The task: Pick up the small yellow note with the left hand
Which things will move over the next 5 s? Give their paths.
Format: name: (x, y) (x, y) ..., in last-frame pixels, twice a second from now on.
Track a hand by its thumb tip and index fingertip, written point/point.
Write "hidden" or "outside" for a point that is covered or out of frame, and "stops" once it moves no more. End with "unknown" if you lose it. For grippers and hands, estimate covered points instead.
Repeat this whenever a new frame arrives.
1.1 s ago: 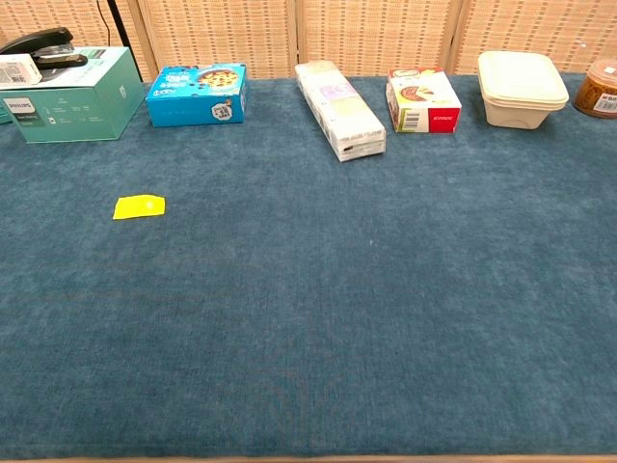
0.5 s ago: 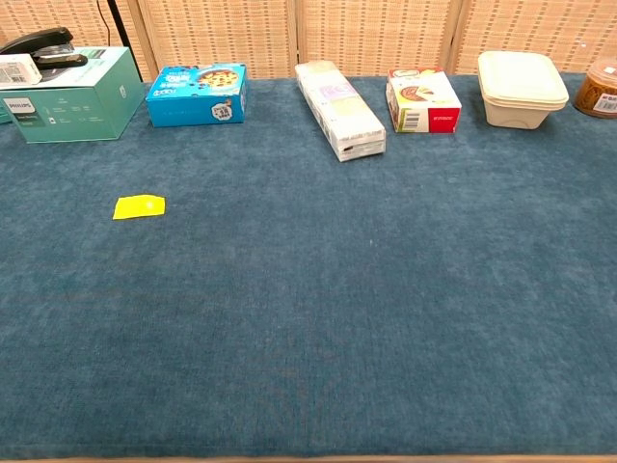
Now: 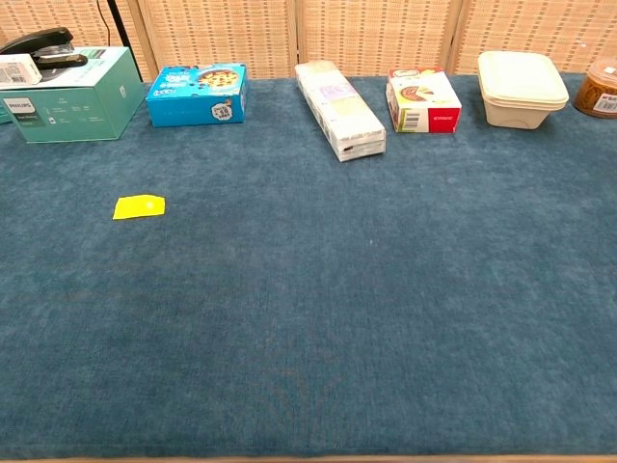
left robot hand: outside (46, 177)/(78, 142) (113, 186)/(136, 168) (142, 200)/(163, 184) (145, 207)/(166, 191) (148, 209)/(169, 194) (143, 211)/(160, 200) (142, 210)/(156, 202) (146, 205)/(158, 200) (144, 202)/(150, 199) (130, 198)/(136, 195)

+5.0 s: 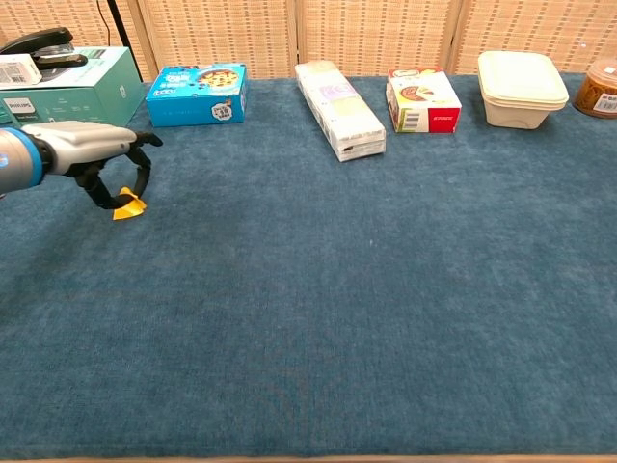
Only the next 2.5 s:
small yellow note: (129, 205) (81, 204) (35, 203) hidden (71, 214) (86, 250)
left robot hand: (130, 198)/(136, 195) (70, 198)/(76, 195) (25, 199)/(32, 197) outside (57, 206)/(70, 198) (75, 197)/(122, 146)

